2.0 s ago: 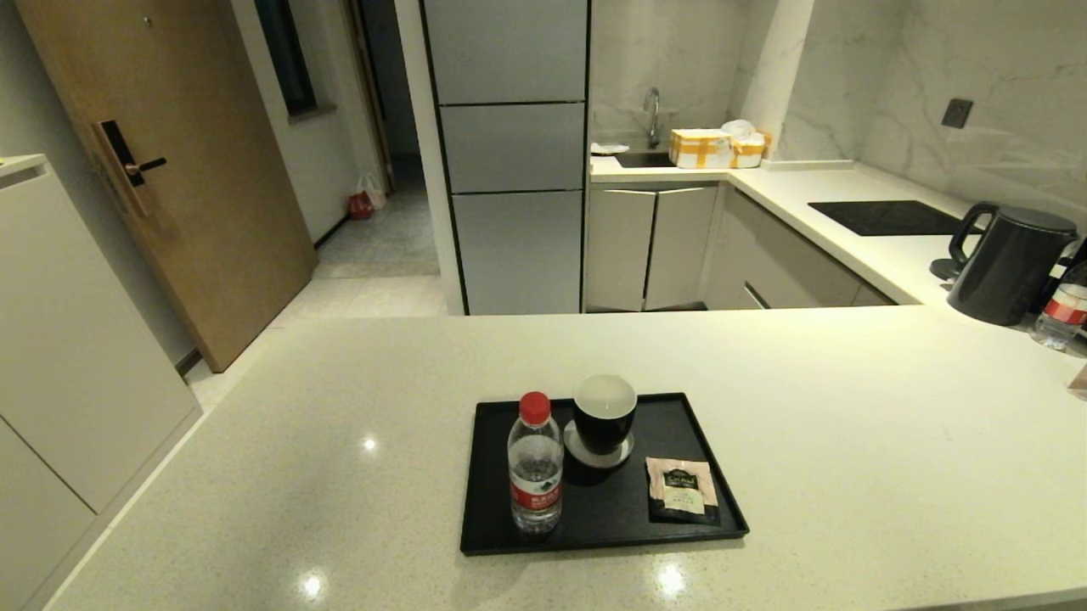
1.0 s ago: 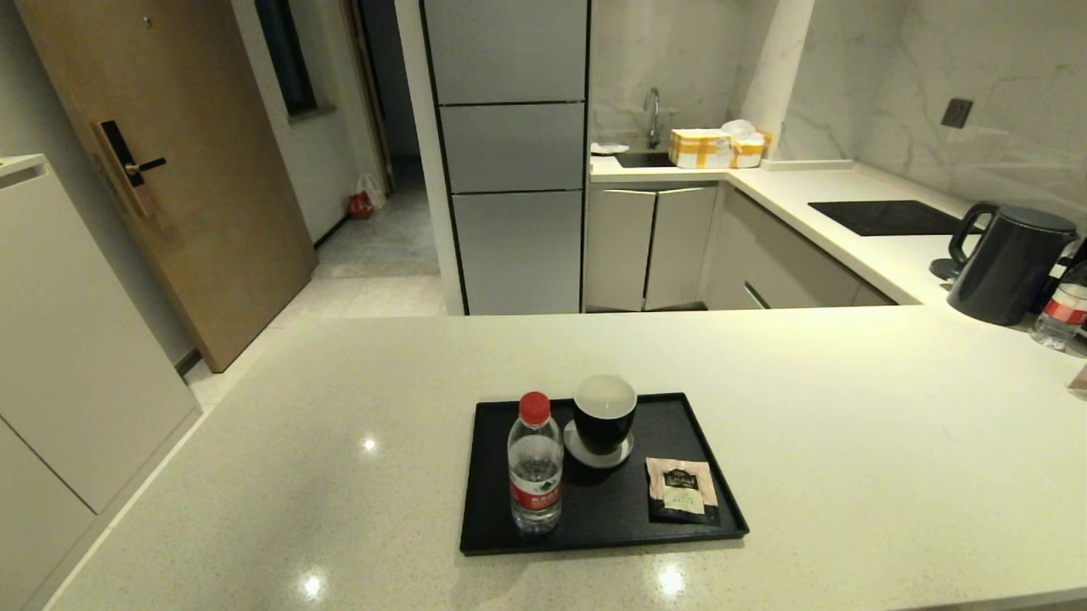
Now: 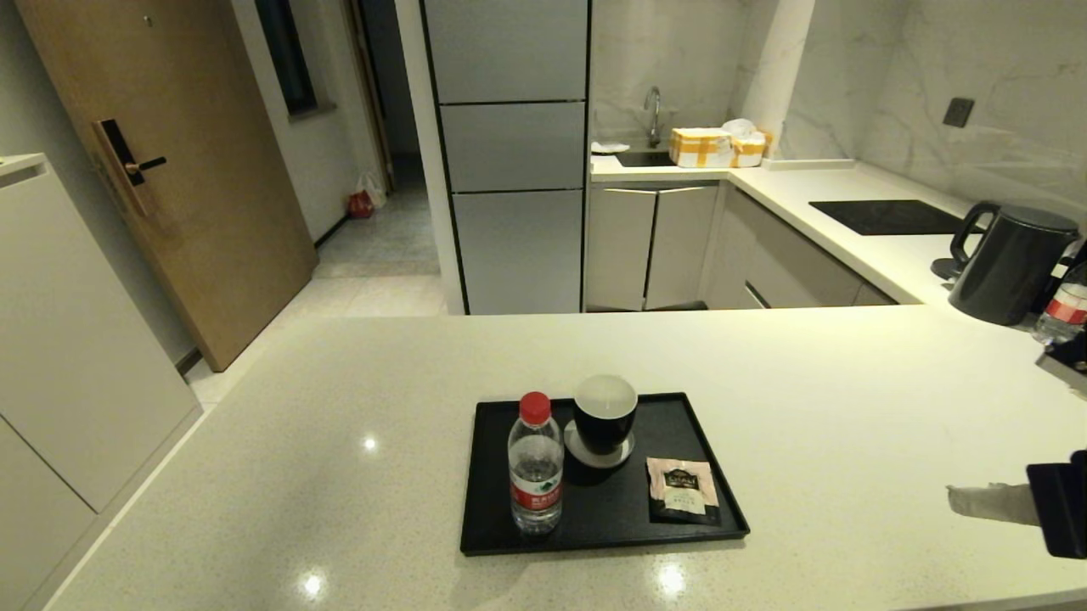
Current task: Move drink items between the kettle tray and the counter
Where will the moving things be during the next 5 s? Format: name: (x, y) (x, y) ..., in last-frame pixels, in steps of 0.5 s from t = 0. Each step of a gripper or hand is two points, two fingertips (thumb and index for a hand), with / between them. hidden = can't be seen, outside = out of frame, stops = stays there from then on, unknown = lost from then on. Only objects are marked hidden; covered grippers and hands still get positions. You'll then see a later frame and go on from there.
robot's right gripper: (947, 506)/(949, 505) (842, 473)/(843, 473) (828, 478)/(830, 478) (815, 473)/(817, 473) (805, 481)/(807, 481) (801, 485)/(803, 485) (776, 483)/(777, 483) (746, 485)/(748, 485) (714, 499)/(716, 499) (695, 494)/(709, 492) (672, 494)/(717, 486)

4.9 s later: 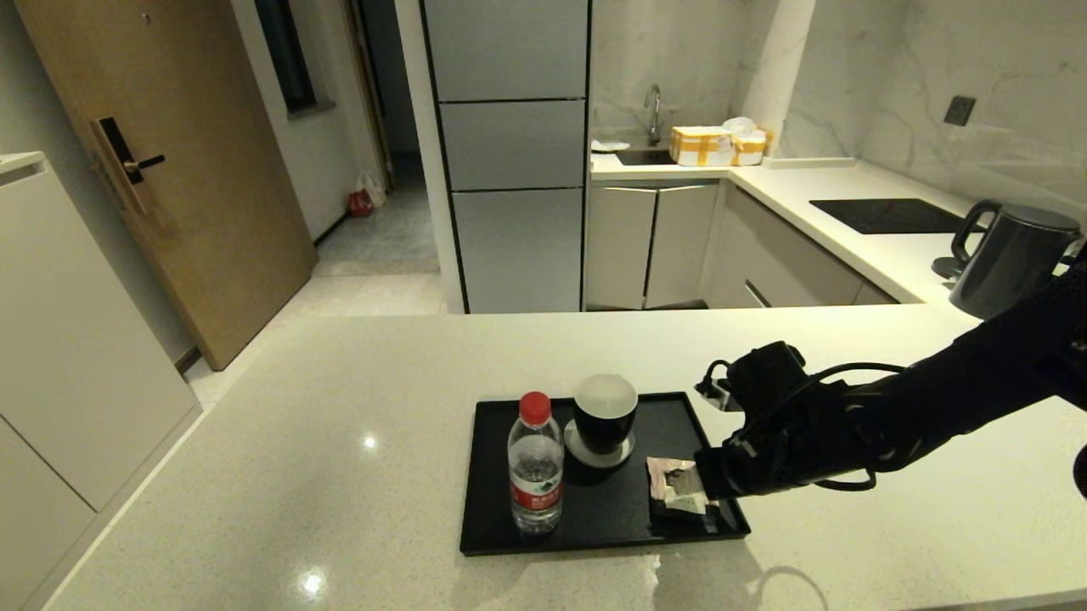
pink and black tea packet: (683, 491) (683, 491) (683, 491) (683, 491) (683, 491) (678, 490) (669, 489) (661, 487) stops
robot's right gripper: (675, 494)/(714, 487) (670, 492)/(724, 480) (665, 487)/(726, 468) (647, 490)/(709, 467) (644, 494)/(707, 472) (651, 498)/(715, 477) (650, 500)/(713, 478) (666, 492)/(696, 481) (682, 487)/(683, 486) (680, 483)/(682, 483) (664, 489)/(698, 477)

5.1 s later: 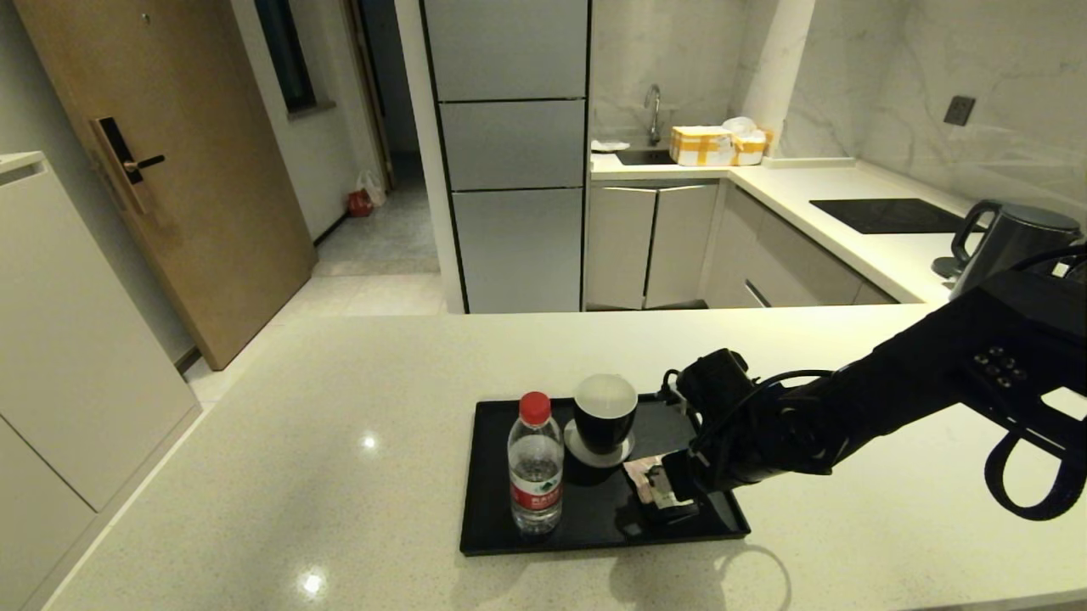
pink and black tea packet: (659, 485) (661, 485) (660, 481) (660, 472) (676, 467) (722, 427) (858, 399) (928, 418) (914, 426) (902, 431) (899, 433)
human hand on the left: outside outside outside outside outside outside outside outside (336, 132)/(331, 134) (306, 154)/(302, 157) (180, 168)/(175, 171)
human hand on the right: outside outside outside outside outside outside outside outside outside (349, 138)/(353, 144) (362, 178)/(369, 183)
robot's right gripper: (659, 490)/(700, 475) (645, 500)/(699, 478) (640, 502)/(699, 477) (648, 502)/(687, 484) (669, 494)/(671, 494) (709, 450)/(711, 449) (838, 416)/(840, 416) (903, 434)/(906, 434) (891, 440)/(894, 441) (881, 444)/(883, 445) (878, 446)/(881, 446)

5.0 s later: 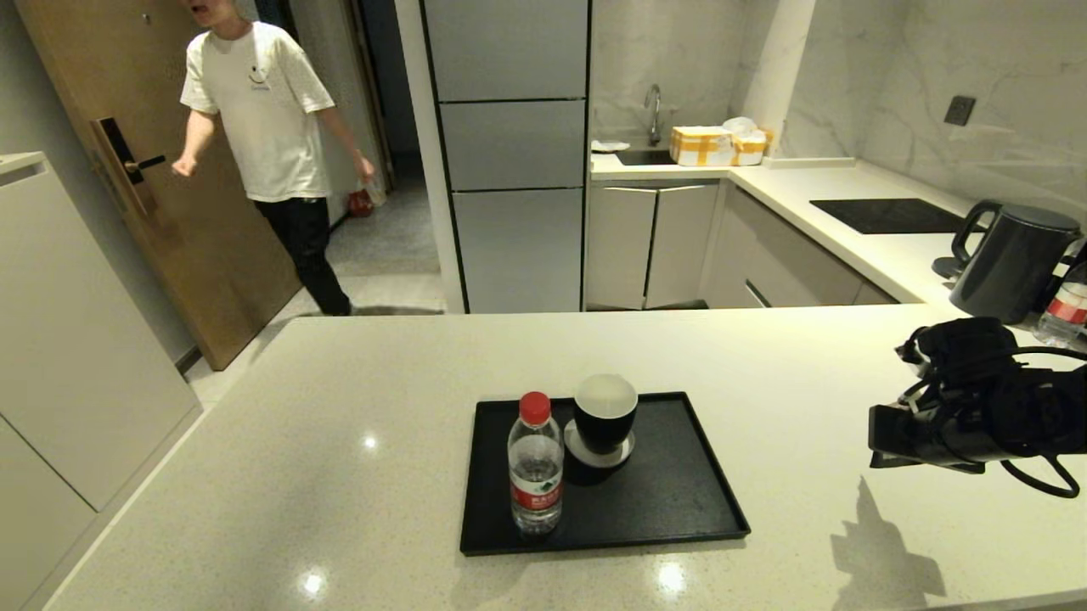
pink and black tea packet: (899, 433) (856, 468) (851, 479) (851, 479) (851, 479) hidden hidden hidden hidden hidden hidden
human hand on the left: (180, 168)/(175, 171) (139, 236)/(133, 239) outside outside outside outside (217, 239)/(206, 243) (192, 301)/(192, 315) (58, 441)/(56, 453) outside outside
human hand on the right: (362, 178)/(369, 183) (206, 269)/(213, 274) (14, 351)/(24, 360) outside (359, 157)/(363, 162) (372, 176)/(382, 184) (338, 217)/(348, 226) (226, 297)/(235, 318) (93, 431)/(115, 463) outside outside
robot's right gripper: (878, 446)/(881, 446) (855, 442)/(903, 451) (840, 433)/(911, 446) (806, 429)/(890, 434) (777, 462)/(862, 452) (732, 507)/(811, 486) (706, 498)/(746, 485) (669, 496)/(671, 495) (604, 491)/(611, 486) (573, 509)/(619, 479) (533, 506)/(595, 466)

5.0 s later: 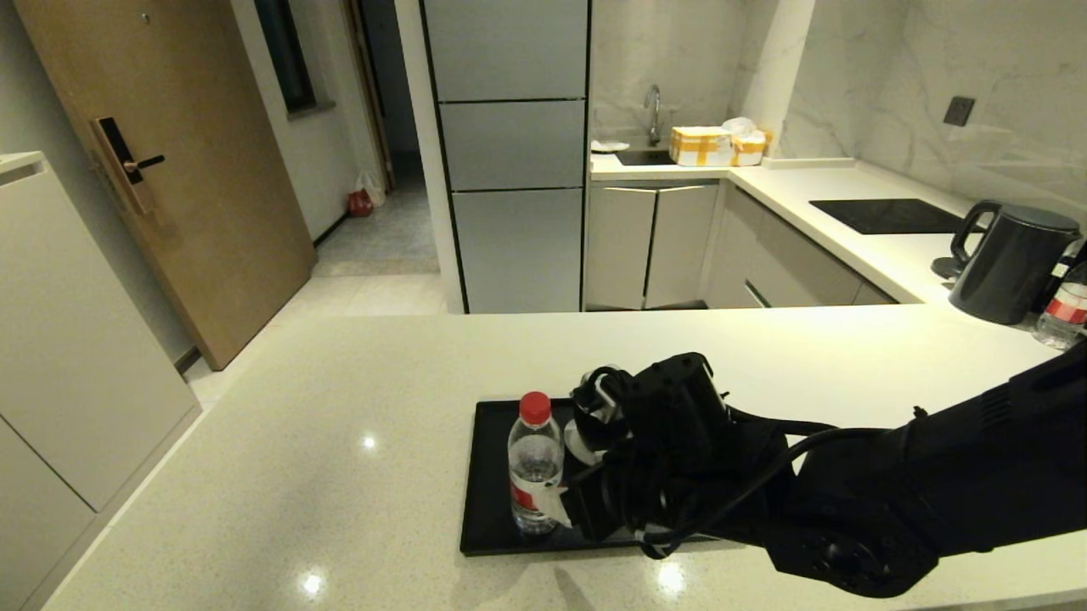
water bottle with red cap: (535, 467) (535, 467) (535, 467) (548, 447) (561, 427) (583, 406) (736, 355) (805, 335) (777, 352) (770, 363) (771, 367)
robot's right gripper: (533, 506)/(595, 466) (496, 487)/(563, 449) (492, 487)/(561, 450) (511, 474)/(547, 455) (515, 473)/(549, 455) (550, 416)/(589, 400) (738, 340)/(783, 338) (778, 323)/(818, 327) (749, 346)/(782, 352) (748, 378)/(784, 384) (748, 382)/(806, 391)

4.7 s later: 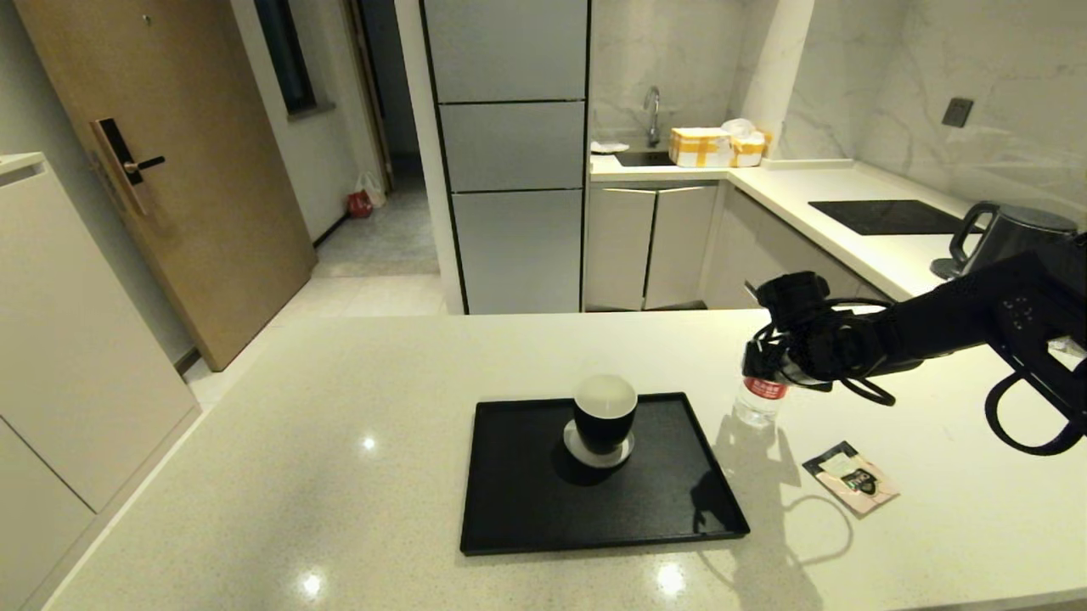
human hand on the right: outside outside outside outside outside outside outside outside (160, 200)/(168, 209) (228, 154)/(237, 160) (323, 160)/(330, 167)
robot's right gripper: (746, 378)/(794, 386) (752, 392)/(817, 401) (763, 397)/(818, 401) (888, 424)/(891, 424) outside outside outside outside outside stops

